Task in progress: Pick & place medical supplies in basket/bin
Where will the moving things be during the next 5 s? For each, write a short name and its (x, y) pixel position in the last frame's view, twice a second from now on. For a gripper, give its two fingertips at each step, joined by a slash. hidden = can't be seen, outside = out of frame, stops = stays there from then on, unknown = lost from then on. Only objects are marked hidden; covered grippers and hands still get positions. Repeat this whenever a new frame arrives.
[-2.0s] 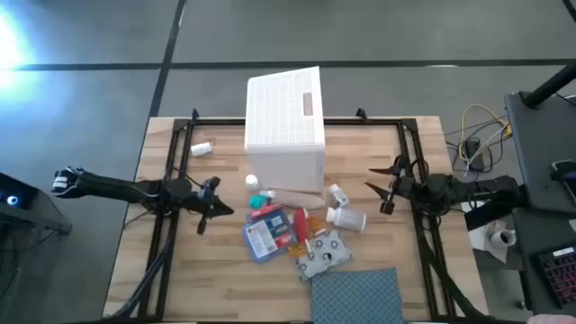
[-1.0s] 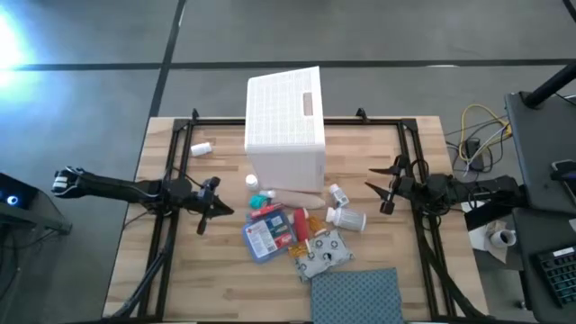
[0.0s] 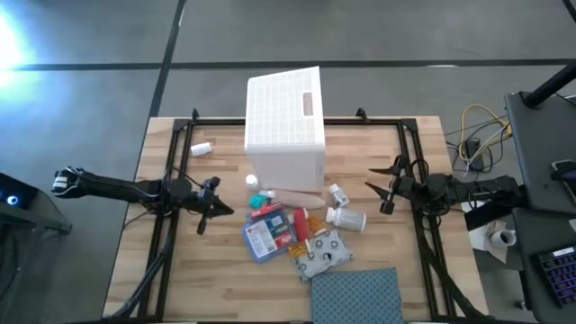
robot's left gripper: (234, 214)/(234, 214) (234, 214)/(234, 214) (234, 210)/(234, 210) (235, 210)/(235, 210) (236, 205)/(236, 205) (235, 202)/(235, 202) (239, 193)/(243, 198) (241, 189)/(246, 197) (238, 187)/(243, 196) (235, 186)/(241, 195) (221, 169)/(229, 177)
robot's right gripper: (365, 182)/(368, 171) (365, 177)/(365, 175) (374, 153)/(370, 156) (351, 141)/(353, 144) (352, 131)/(355, 133) (337, 134)/(342, 135) (340, 132)/(345, 132) (335, 137)/(339, 138) (327, 126)/(330, 126) (313, 126)/(319, 126) (311, 119)/(317, 121)

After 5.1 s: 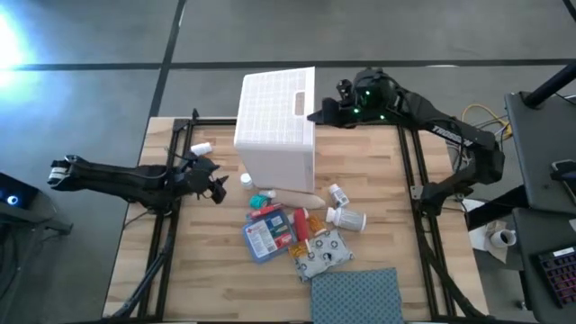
white plastic basket: (276, 131) (276, 131) (276, 131) (276, 131) (290, 111) (340, 107) (338, 120) (320, 120) (317, 124) stops
robot's right gripper: (307, 119)/(313, 121) (297, 121)/(302, 123) (292, 123)/(298, 125) (294, 128)/(295, 128) (298, 120)/(298, 120) (326, 124)/(326, 124) (299, 145)/(299, 145) (284, 166)/(284, 166) (276, 168)/(282, 166) (286, 145)/(297, 141) (328, 122)/(338, 119)

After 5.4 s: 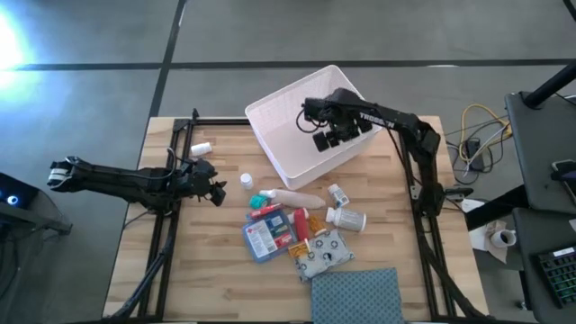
white plastic basket: (313, 126) (332, 147) (337, 155) (340, 159) (341, 162) (341, 162) (341, 160) (339, 156) (338, 151) stops
small labeled pill bottle: (338, 194) (347, 206) (350, 212) (352, 216) hidden (353, 217) stops
large pill bottle with white cap: (347, 219) (347, 225) (347, 229) stops
pale pink bottle: (295, 199) (294, 206) stops
red bottle with white nozzle: (301, 227) (299, 234) (298, 237) stops
orange pill bottle: (316, 226) (315, 233) (314, 235) stops
orange pill bottle: (299, 249) (297, 256) (296, 259) stops
gray patterned pouch: (322, 255) (321, 261) (321, 264) stops
robot's right gripper: (340, 147)/(347, 144) (338, 180)/(345, 177) (337, 156)/(344, 152) (323, 178)/(328, 172) (347, 238)/(354, 234) (387, 230)/(396, 231) (378, 204)/(387, 205) (356, 192)/(363, 190) (371, 237)/(377, 231) (372, 235)/(381, 225) (370, 221)/(378, 207)

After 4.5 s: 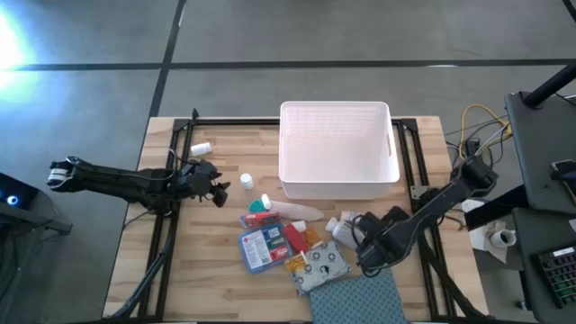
small labeled pill bottle: (353, 217) (353, 217) hidden hidden hidden hidden (339, 222) (334, 174) (335, 149) (333, 153) (329, 152)
robot's left gripper: (223, 175)/(231, 182) (223, 175)/(231, 182) (222, 178)/(230, 184) (222, 178)/(231, 184) (222, 178)/(231, 184) (222, 178)/(231, 184) (222, 178)/(231, 184) (227, 181)/(235, 186) (229, 186)/(236, 192) stops
robot's right gripper: (372, 235)/(381, 225) (370, 221)/(378, 207) (349, 222)/(354, 206) (352, 228)/(357, 213) (347, 226)/(353, 212) (348, 226)/(353, 216) (349, 228)/(353, 223) (328, 181)/(333, 175) (341, 136)/(352, 127) (330, 142)/(343, 126) (335, 136)/(351, 116)

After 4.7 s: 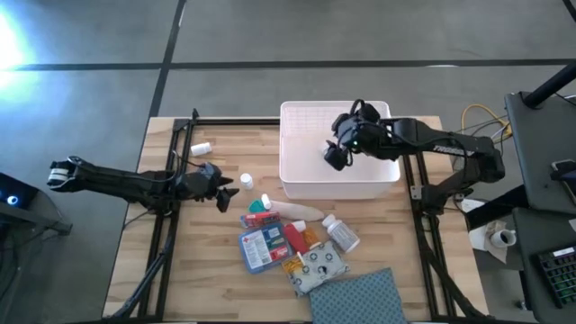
small white bottle: (247, 181) (247, 181) (247, 181) (247, 181) (247, 181) (247, 181) (247, 181) (247, 181) (247, 182) (247, 175) (260, 150)
robot's left gripper: (234, 181)/(240, 189) (233, 182)/(239, 191) (236, 179)/(242, 188) (231, 175)/(239, 184) (231, 181)/(239, 189) (230, 181)/(237, 190) (231, 182)/(237, 191) (238, 176)/(244, 186) (251, 175)/(256, 185) (249, 180)/(252, 187) (254, 128)/(258, 135)
robot's right gripper: (328, 140)/(342, 123) (337, 137)/(353, 116) (337, 137)/(353, 117) (337, 137)/(354, 118) (338, 138)/(356, 118) stops

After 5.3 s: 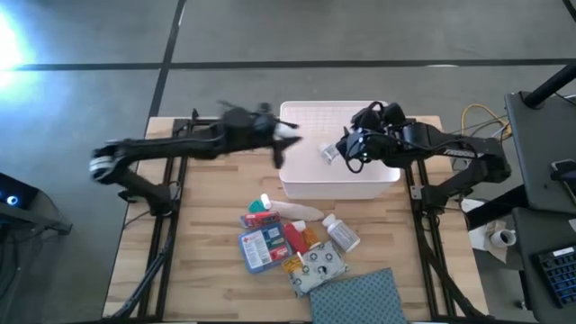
small white bottle: (285, 131) hidden (309, 177) stops
large pill bottle with white cap: (341, 232) (341, 232) (341, 232) (341, 232) (341, 232) (341, 232) (339, 233) (335, 234) (332, 235) (342, 193) (355, 141)
robot's left gripper: (297, 125)/(300, 133) (328, 129)/(331, 138) (317, 123)/(321, 138) (272, 126)/(277, 142) (239, 150)/(245, 161) (231, 178)/(236, 186) stops
robot's right gripper: (346, 127)/(367, 112) (371, 135)/(394, 126) (366, 140)/(389, 130) (361, 152)/(382, 141) (339, 186)/(355, 175) (349, 232)/(367, 219) (345, 251)/(363, 238) (343, 243)/(361, 234) (344, 249)/(355, 240) (336, 251)/(347, 241) (348, 153)/(362, 151)

